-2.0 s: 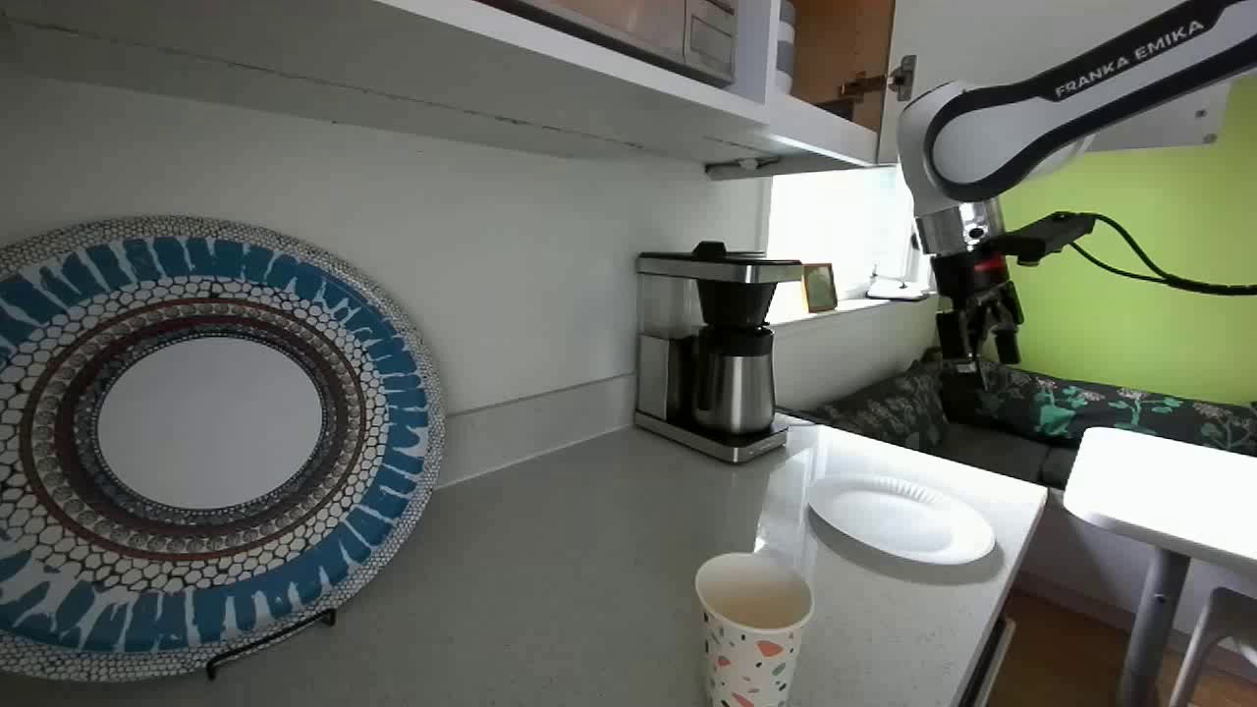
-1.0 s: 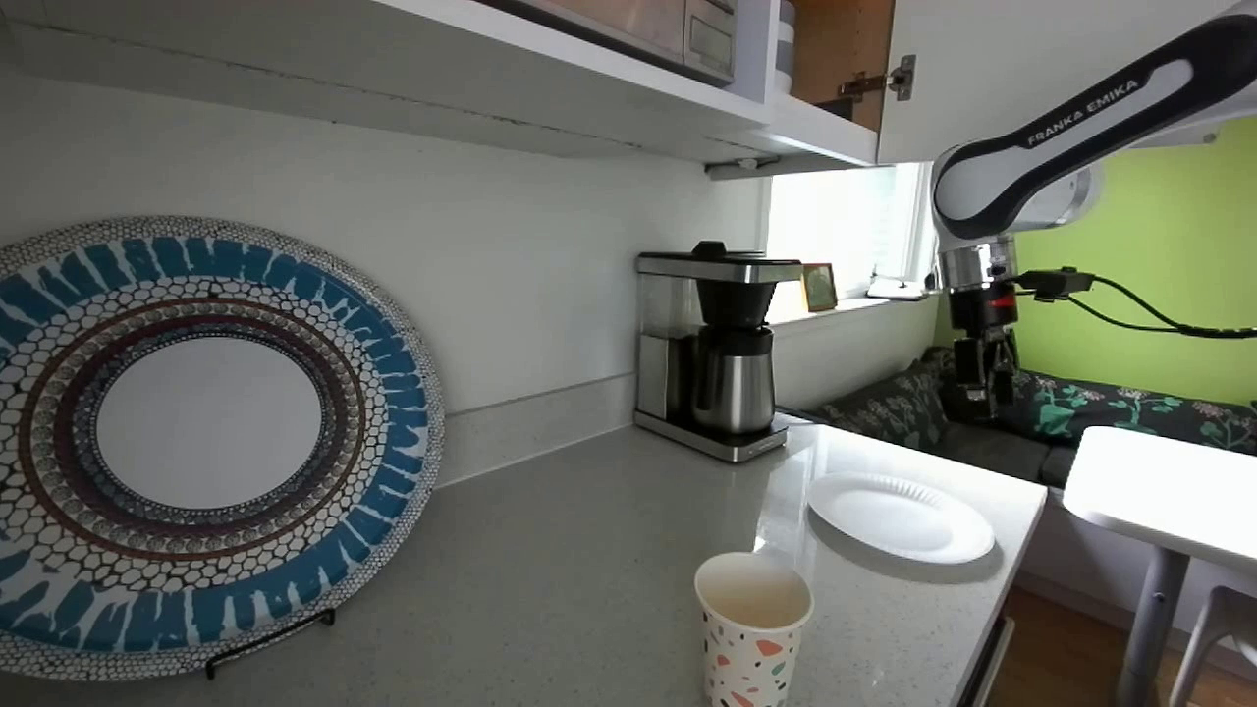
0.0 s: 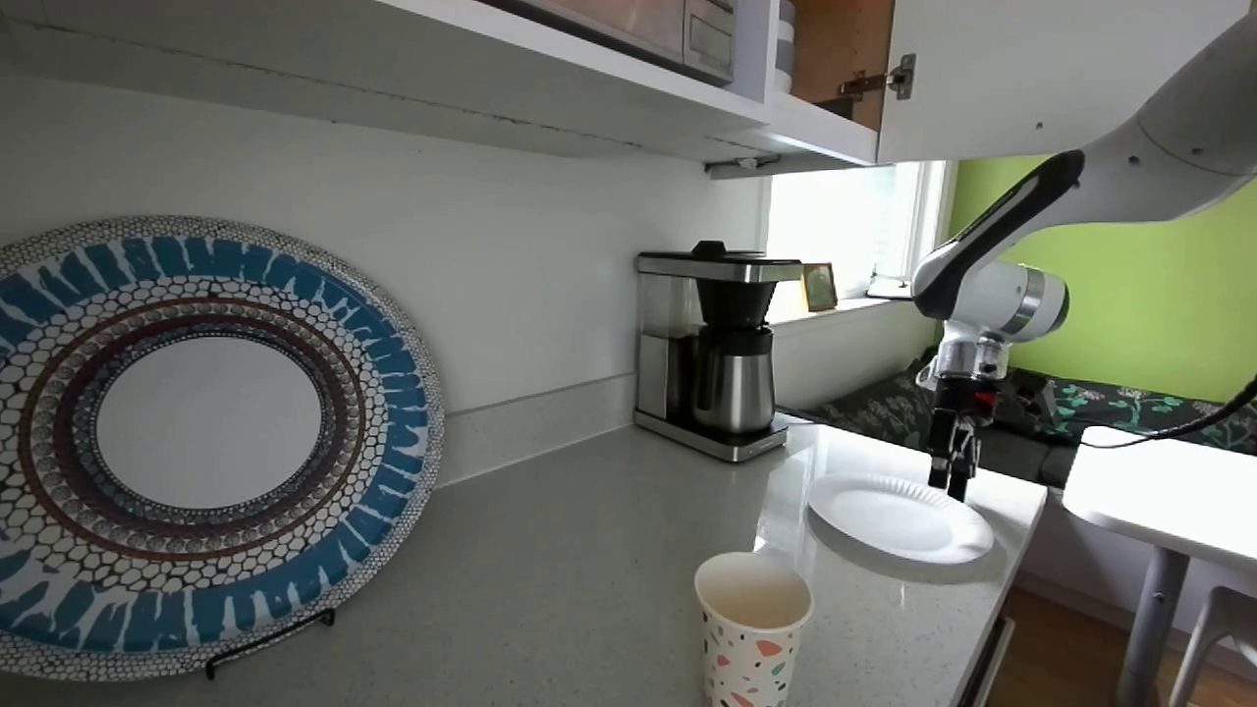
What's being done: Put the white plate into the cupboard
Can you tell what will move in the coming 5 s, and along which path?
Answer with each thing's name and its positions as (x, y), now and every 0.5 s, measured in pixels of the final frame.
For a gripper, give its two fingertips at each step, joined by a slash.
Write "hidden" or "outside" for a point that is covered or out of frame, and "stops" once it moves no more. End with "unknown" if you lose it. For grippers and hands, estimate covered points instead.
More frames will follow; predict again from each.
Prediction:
white paper plate: (900, 518) (895, 520) (884, 523) (873, 522) (857, 510) (861, 494) (879, 476) (897, 458) (902, 447) (900, 441) (906, 389)
gripper: (956, 502)/(940, 490) (949, 504)/(932, 485) (934, 508)/(927, 500) (927, 505)/(927, 505) (916, 478)/(916, 478) (900, 454)/(900, 454) (925, 464)/(924, 463) (974, 446)/(974, 445) (991, 435)/(990, 434) (991, 435)/(990, 435) (993, 380)/(993, 380)

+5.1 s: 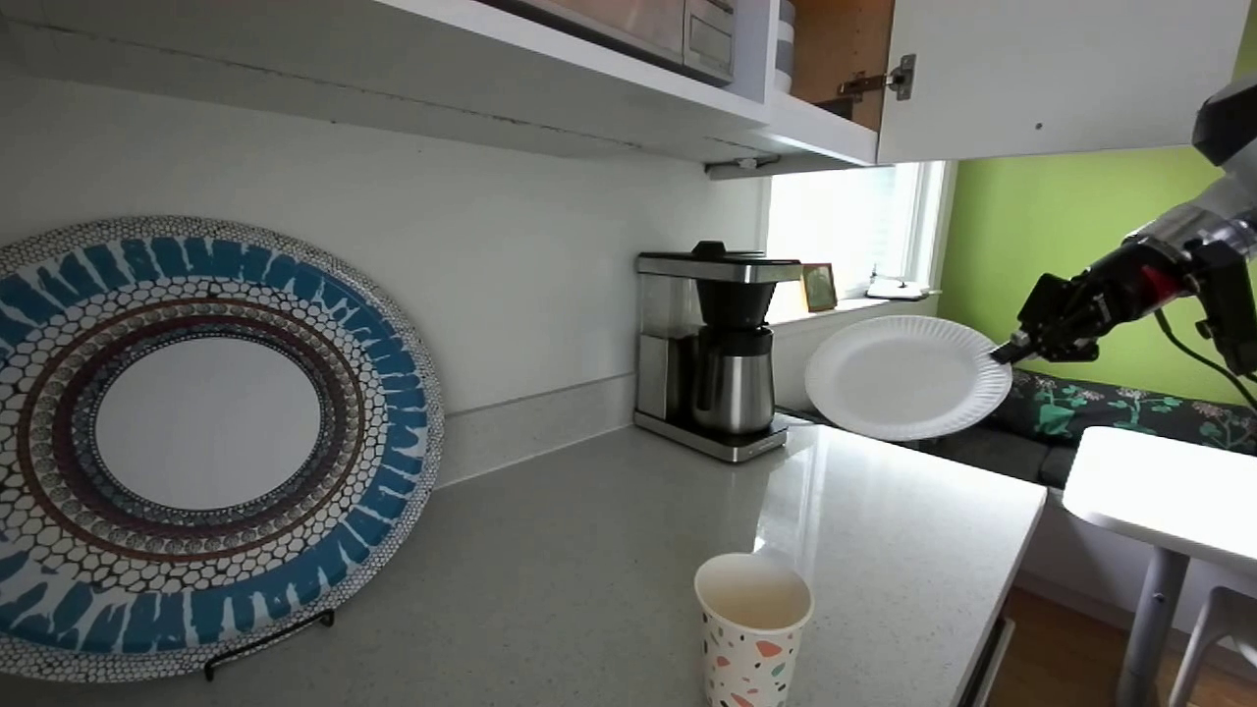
white paper plate: (907, 377) (930, 285) (951, 206) (943, 123) (929, 65) (927, 63) (889, 36) (849, 8) (813, 7) (778, 7) (752, 8)
gripper: (996, 368)/(996, 368) (1023, 281)/(1022, 280) (1044, 211)/(1044, 211) (1035, 140)/(1035, 139) (1015, 87)/(1015, 86) (1012, 86)/(1012, 86) (981, 56)/(981, 55) (914, 28)/(914, 28) (856, 13)/(856, 12) (812, 21)/(812, 21) (804, 5)/(804, 4)

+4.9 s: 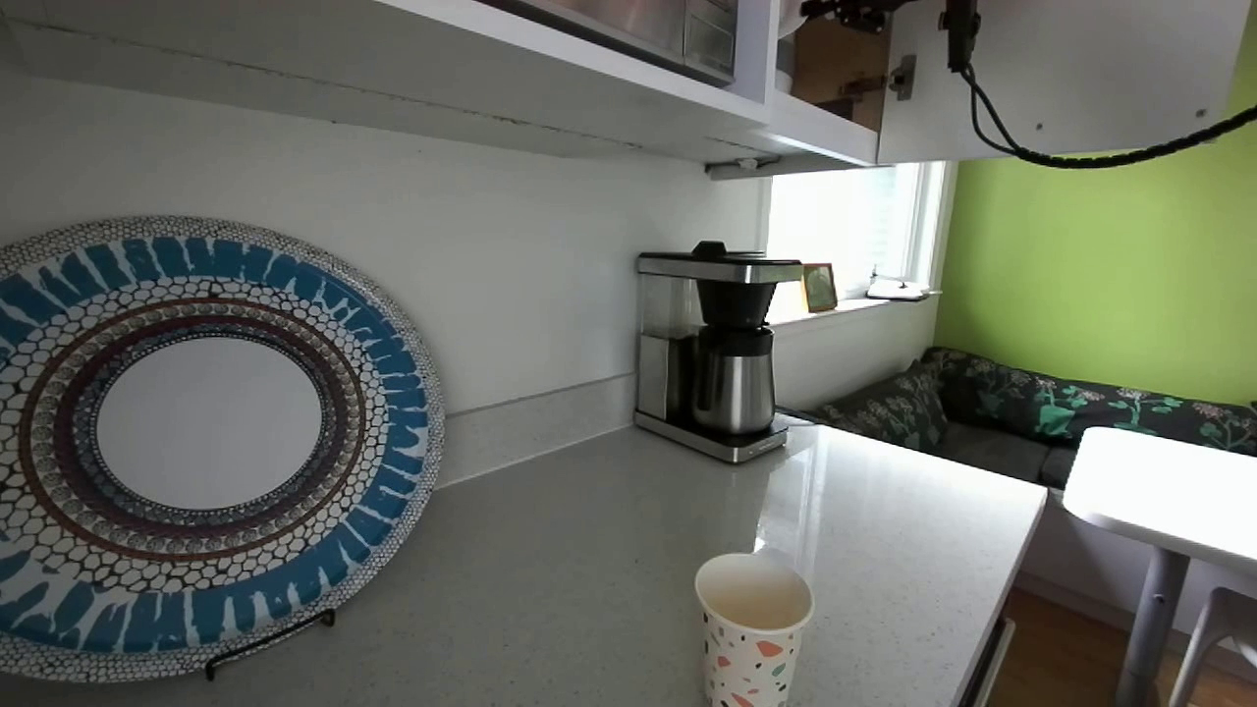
gripper: (803, 13)/(803, 12) outside outside outside outside outside outside (763, 29)/(763, 29) (766, 33)/(764, 30) (789, 36)/(781, 25) (821, 29)/(814, 10)

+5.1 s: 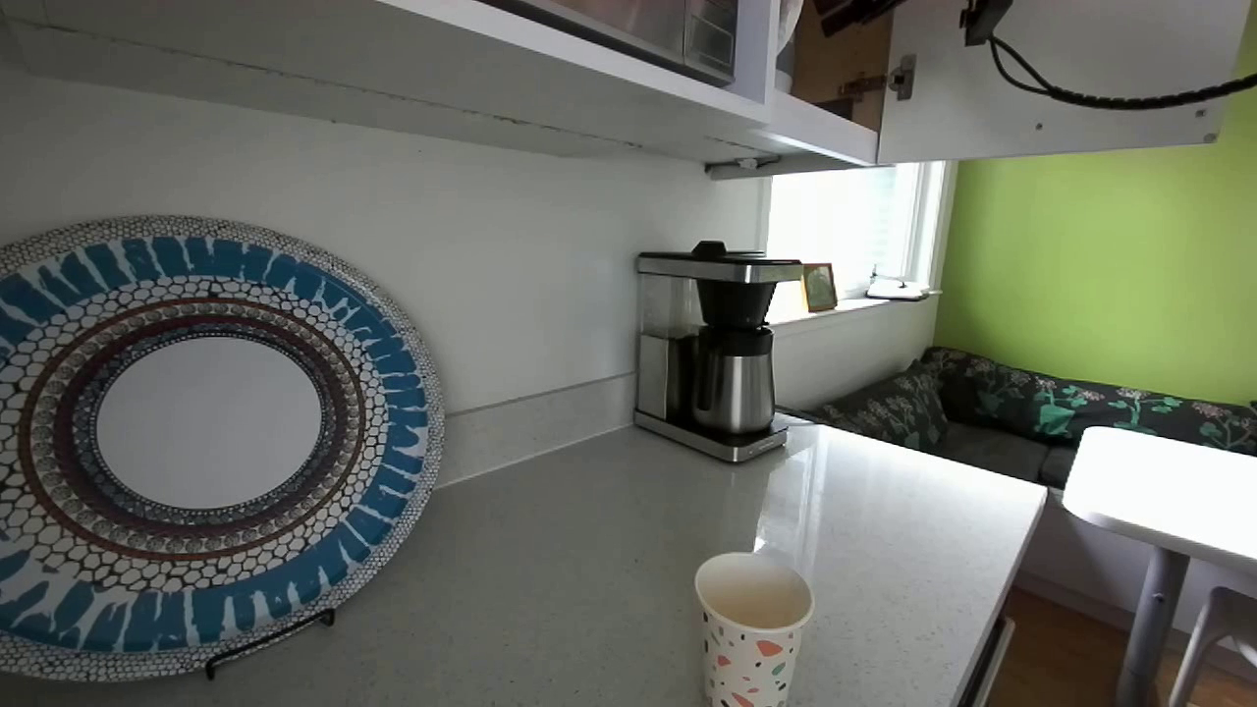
gripper: (824, 29)/(817, 9) (850, 34)/(846, 9) (877, 45)/(875, 7) (938, 56)/outside (950, 84)/(947, 25) (938, 107)/(934, 48) (870, 215)/(865, 153) (859, 319)/(846, 282) (857, 370)/(845, 342) (846, 400)/(836, 377) (823, 447)/(814, 445)

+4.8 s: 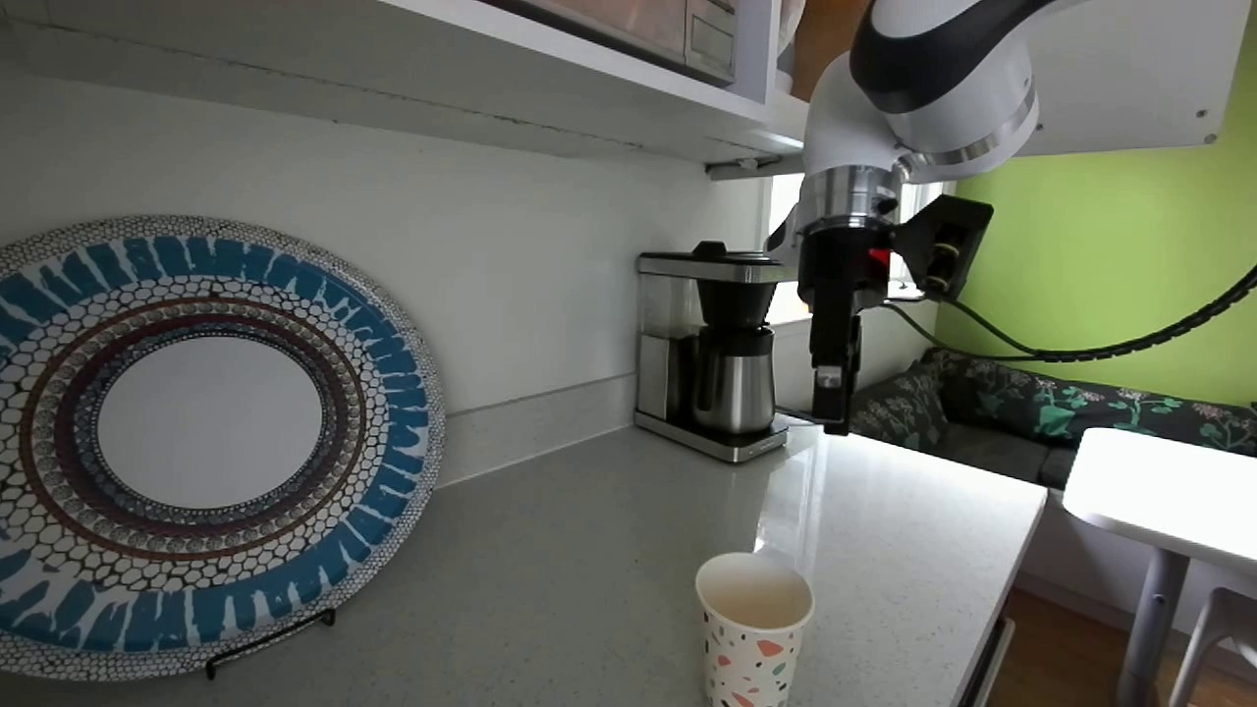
patterned paper cup: (752, 640) (752, 640) (752, 640) (753, 639) (751, 627) (761, 592) (858, 475) (954, 328) (974, 264) (988, 206) (995, 147)
gripper: (836, 433)/(829, 421) (796, 460)/(784, 466) (770, 512)/(765, 532) (752, 554)/(754, 578) (745, 563)/(746, 571) (757, 526)/(757, 527) (850, 411)/(850, 411) (964, 270)/(963, 270) (971, 254)/(970, 253) (983, 190)/(982, 189) (1038, 100)/(1035, 100)

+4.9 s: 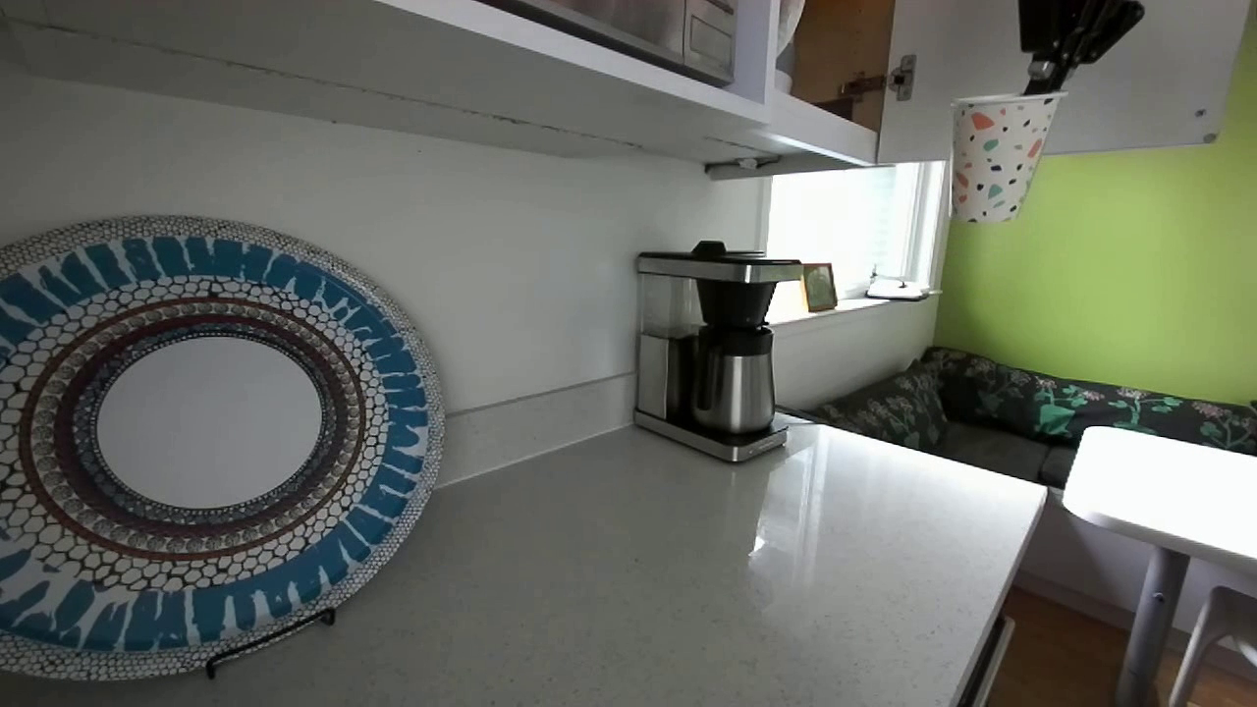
patterned paper cup: (1000, 155) (962, 97) (931, 83) (926, 72) (879, 57) (833, 44) (807, 49) (804, 56) (801, 62) stops
gripper: (1035, 112)/(1032, 111) (1007, 59)/(1004, 58) (979, 51)/(977, 50) (978, 38)/(976, 37) (939, 20)/(937, 19) (876, 23)/(874, 21) (850, 33)/(849, 32) (847, 43)/(845, 42) (848, 55)/(835, 46) (862, 68)/(823, 40) (868, 50)/(822, 13)

